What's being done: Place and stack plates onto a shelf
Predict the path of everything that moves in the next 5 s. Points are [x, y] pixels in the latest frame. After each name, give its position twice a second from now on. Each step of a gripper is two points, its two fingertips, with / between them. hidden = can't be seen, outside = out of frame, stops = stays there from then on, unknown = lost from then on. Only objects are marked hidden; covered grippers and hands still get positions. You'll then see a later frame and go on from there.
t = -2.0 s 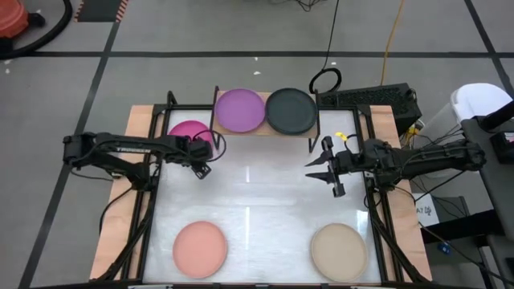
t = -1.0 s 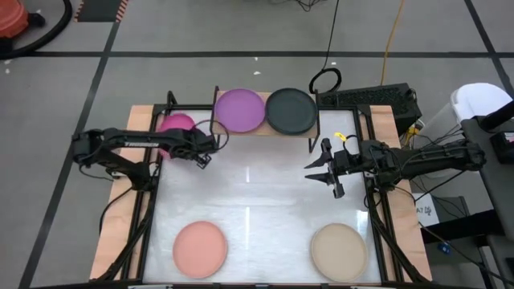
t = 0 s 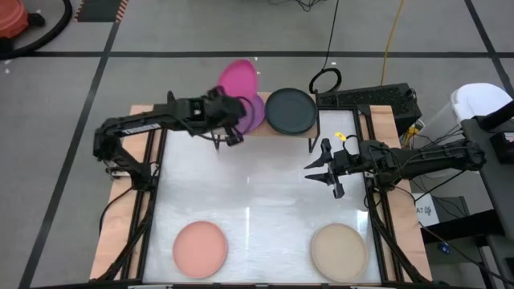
magenta plate: [238, 85] [237, 102] [239, 108] stops
robot's left gripper: [239, 111]/[239, 111] [230, 125]/[230, 125] [234, 128]/[233, 130] [236, 126]/[235, 128] [241, 126]/[241, 128] [238, 124]/[238, 134] [237, 128]/[239, 140] [241, 156]/[243, 167] [224, 154]/[226, 166] [214, 153]/[216, 164] [214, 153]/[217, 164]
robot's right gripper: [305, 176]/[304, 169] [305, 177]/[303, 170] [305, 177]/[303, 170] [305, 177]/[303, 170] [305, 177]/[303, 170] [305, 177]/[303, 170] [305, 178]/[303, 171] [305, 179]/[303, 172] [305, 176]/[304, 169] [313, 214]/[310, 209] [324, 230]/[322, 225]

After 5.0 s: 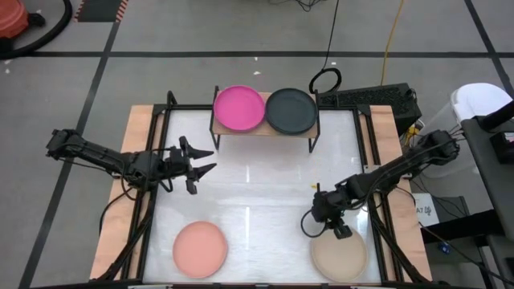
beige plate: [339, 252] [337, 251] [312, 234] [278, 156] [248, 113] [240, 102] [239, 105] stops
robot's left gripper: [214, 153]/[217, 164] [214, 153]/[217, 164] [214, 152]/[217, 163] [214, 150]/[217, 160] [214, 149]/[217, 160] [214, 149]/[217, 160] [214, 149]/[217, 160] [215, 150]/[217, 161] [216, 151]/[219, 162] [227, 167]/[229, 177] [220, 206]/[220, 216]
robot's right gripper: [324, 230]/[322, 225] [326, 228]/[324, 224] [308, 207]/[308, 207] [291, 127]/[291, 127] [257, 82]/[257, 82] [254, 84]/[254, 84] [254, 85]/[255, 83] [259, 92]/[260, 87] [296, 164]/[294, 158] [307, 169]/[305, 163] [307, 169]/[305, 164]

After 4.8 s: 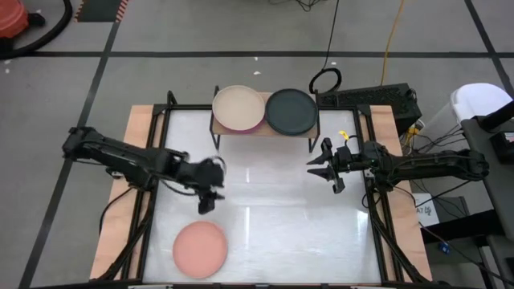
salmon pink plate: [200, 249] [200, 249] [202, 249] [219, 190] [236, 131] [240, 112] [241, 105] [239, 107] stops
robot's left gripper: [224, 187]/[225, 197] [215, 219]/[214, 230] [215, 222]/[215, 224] [216, 203]/[216, 203] [217, 110]/[217, 110] [219, 89]/[219, 89] [224, 91]/[224, 91] [215, 89]/[216, 90] [217, 91]/[221, 95] [196, 85]/[200, 90] [188, 105]/[190, 112]
robot's right gripper: [307, 169]/[306, 164] [307, 170]/[305, 164] [307, 170]/[305, 164] [307, 170]/[305, 164] [307, 170]/[305, 164] [306, 170]/[305, 165] [306, 171]/[304, 165] [306, 171]/[304, 166] [306, 171]/[304, 166] [307, 172]/[305, 166] [319, 167]/[318, 161]

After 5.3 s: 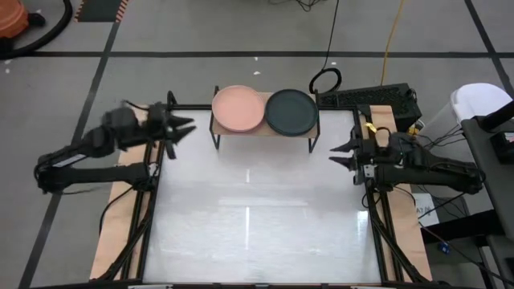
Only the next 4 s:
robot's left gripper: [194, 119]/[196, 125] [186, 128]/[187, 137] [189, 136]/[190, 144] [195, 142]/[196, 149] [199, 147]/[200, 154] [203, 152]/[204, 159] stops
robot's right gripper: [328, 158]/[328, 152] [342, 156]/[342, 149] [334, 163]/[333, 157] [326, 159]/[326, 153] [324, 161]/[324, 155] [320, 164]/[321, 159] stops

